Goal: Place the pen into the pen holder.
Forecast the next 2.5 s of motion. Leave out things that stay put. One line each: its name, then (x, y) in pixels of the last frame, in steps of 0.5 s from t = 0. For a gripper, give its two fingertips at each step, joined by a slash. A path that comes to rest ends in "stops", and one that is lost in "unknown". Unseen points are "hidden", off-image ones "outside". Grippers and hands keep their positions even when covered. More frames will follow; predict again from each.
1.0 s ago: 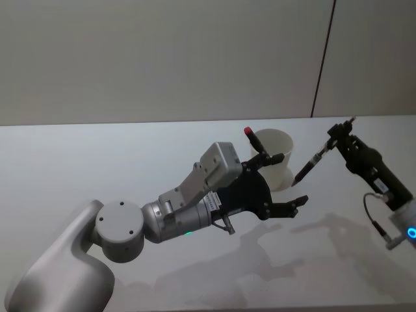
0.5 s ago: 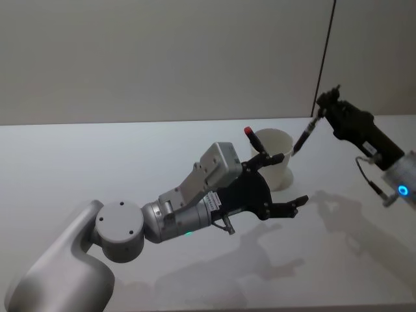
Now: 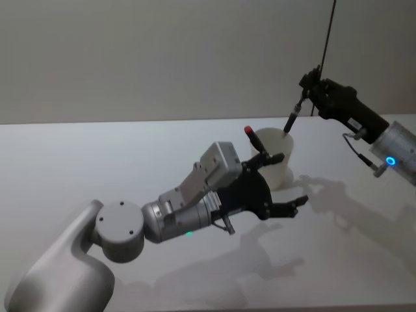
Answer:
black pen: (301, 102) (289, 103) (280, 107) (276, 125) (280, 144) (281, 147)
robot's right gripper: (302, 80)/(306, 77) (289, 78)/(292, 75) (277, 87)/(280, 85) (274, 94)/(278, 91) (269, 101)/(282, 91) (268, 105)/(290, 87)

